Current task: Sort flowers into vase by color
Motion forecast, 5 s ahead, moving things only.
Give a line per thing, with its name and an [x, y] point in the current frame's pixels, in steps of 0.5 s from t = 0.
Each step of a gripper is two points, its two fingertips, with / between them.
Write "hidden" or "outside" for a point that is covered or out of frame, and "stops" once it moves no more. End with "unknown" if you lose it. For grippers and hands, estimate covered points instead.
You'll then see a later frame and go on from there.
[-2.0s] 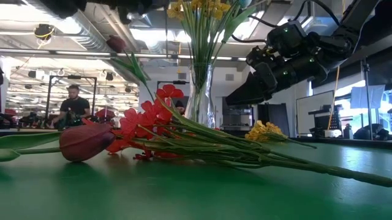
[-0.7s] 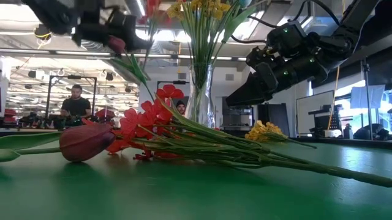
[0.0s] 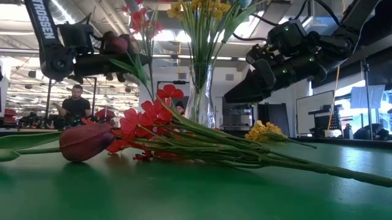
dark red tulip: [132, 66] [135, 66] [140, 64] [148, 62] [152, 62] [154, 62] [149, 62] [140, 64] [131, 66] [127, 68] [127, 68]
red flower bunch: [146, 35] [148, 36] [154, 43] [159, 53] [162, 62] [175, 73] [182, 78] stops
robot's left gripper: [151, 59]/[151, 59] [153, 60]/[153, 60] [159, 63]/[159, 63] [160, 74]/[160, 74] [161, 80]/[161, 80] [161, 93]/[164, 90] [151, 92]/[157, 88] [124, 84]/[132, 83] [98, 83]/[107, 81] [101, 51]/[107, 45] outside

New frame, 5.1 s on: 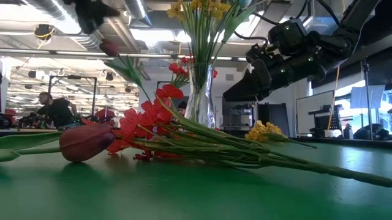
dark red tulip: [59, 144] [59, 144] [59, 144] [59, 144] [54, 136] hidden hidden hidden hidden hidden [138, 21]
robot's left gripper: [118, 13]/outside [109, 21]/[99, 1] outside outside outside [68, 25]/[68, 25] outside outside outside outside outside

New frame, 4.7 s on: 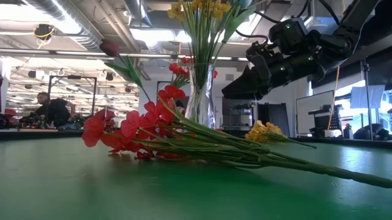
dark red tulip: [127, 68] [127, 68] [127, 68] [133, 67] [141, 65] [144, 64] [131, 69] [123, 71] stops
dark red tulip: hidden [138, 21] [141, 40] [145, 46] [150, 48] [153, 49] [154, 42] [156, 41] [158, 48] [154, 58] [135, 65]
robot's left gripper: outside [140, 16]/[140, 16] [142, 50]/[142, 50] [152, 50]/[152, 50] [158, 61]/[158, 61] [157, 54]/[157, 54] [158, 58]/[158, 58] [159, 53]/[159, 53] [159, 60]/[159, 60] [157, 73]/[160, 73] [144, 70]/[150, 70]
robot's right gripper: [224, 92]/[226, 97] [224, 93]/[226, 98] [224, 93]/[227, 98] [224, 93]/[227, 98] [224, 93]/[227, 98] [225, 97]/[228, 101] [226, 99]/[229, 103] stops

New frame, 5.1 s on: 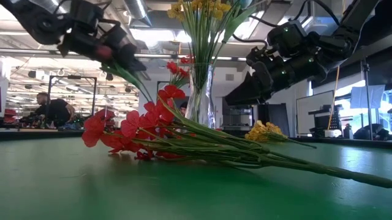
dark red tulip: [123, 71] [116, 74] [117, 73] [117, 73] [117, 73] [117, 73] [114, 75] stops
dark red tulip: [131, 66] [127, 67] [130, 65] [131, 65] [132, 65] [132, 66] [130, 58] [135, 56] [134, 60] [131, 64] [128, 67]
robot's left gripper: [141, 69]/[146, 69] [128, 69]/[134, 68] [129, 62]/[136, 59] [141, 72]/[148, 70] [132, 73]/[139, 71] [123, 82]/[131, 80] [122, 66]/[129, 62] [131, 64]/[139, 59] [128, 68]/[130, 68] [120, 70]/[123, 69] [114, 67]/[117, 68]

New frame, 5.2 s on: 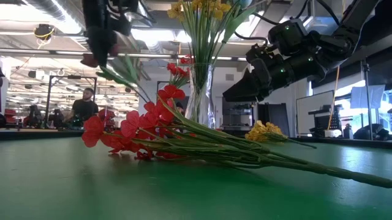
yellow flower bunch: [271, 134] [271, 134] [271, 134] [271, 134] [271, 134] [271, 134] [270, 115] [266, 68] [262, 21] hidden hidden
robot's left gripper: [102, 66]/[104, 69] [100, 56]/[102, 58] [104, 27]/[109, 27] outside outside outside outside stops
robot's right gripper: [225, 96]/[228, 100] [225, 96]/[228, 101] [225, 96]/[228, 101] [228, 91]/[229, 98] [267, 101]/[276, 101] [285, 124]/[297, 124] [283, 143]/[291, 142] [276, 121]/[276, 121] [272, 39]/[272, 40] outside outside

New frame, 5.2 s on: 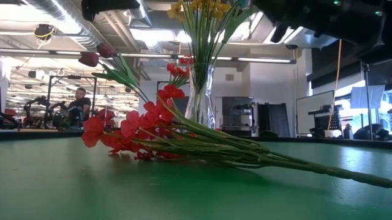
red flower bunch: [206, 142] [206, 142] [206, 142] [206, 142] [206, 142] [206, 142] [206, 142] [206, 142] [203, 142] [197, 141] [191, 141]
robot's left gripper: [141, 5]/outside [148, 52]/[154, 40] [164, 67]/[171, 55] [165, 67]/[172, 56] [164, 69]/[170, 58] [163, 70]/[170, 59] [160, 70]/[165, 59] [127, 47]/[128, 29] [129, 49]/[132, 32] [127, 47]/[129, 29] [125, 48]/[126, 30]
robot's right gripper: outside outside [205, 15]/[205, 15] [200, 40]/[200, 41] [203, 40]/[206, 44] [220, 49]/[222, 52] [245, 53]/[246, 56] [283, 26]/[279, 34] [291, 38]/[282, 50] [243, 108]/[250, 122] [264, 175]/[263, 170]

